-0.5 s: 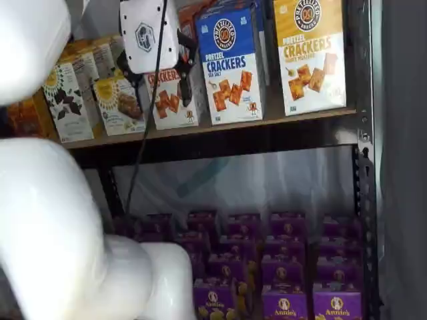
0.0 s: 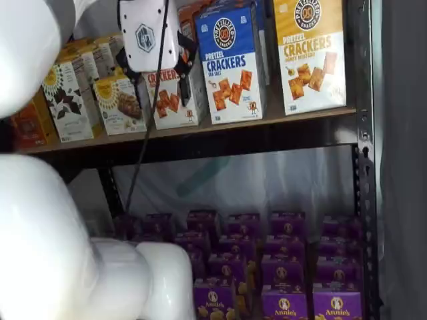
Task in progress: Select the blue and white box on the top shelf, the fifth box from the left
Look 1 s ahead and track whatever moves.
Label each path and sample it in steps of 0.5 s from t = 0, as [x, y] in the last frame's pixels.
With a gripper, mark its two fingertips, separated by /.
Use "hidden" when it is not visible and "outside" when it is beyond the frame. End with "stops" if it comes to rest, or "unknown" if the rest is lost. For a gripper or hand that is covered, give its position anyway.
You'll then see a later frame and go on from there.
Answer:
gripper: [141, 110]/[185, 106] [153, 103]/[195, 97] [167, 79]/[209, 71]

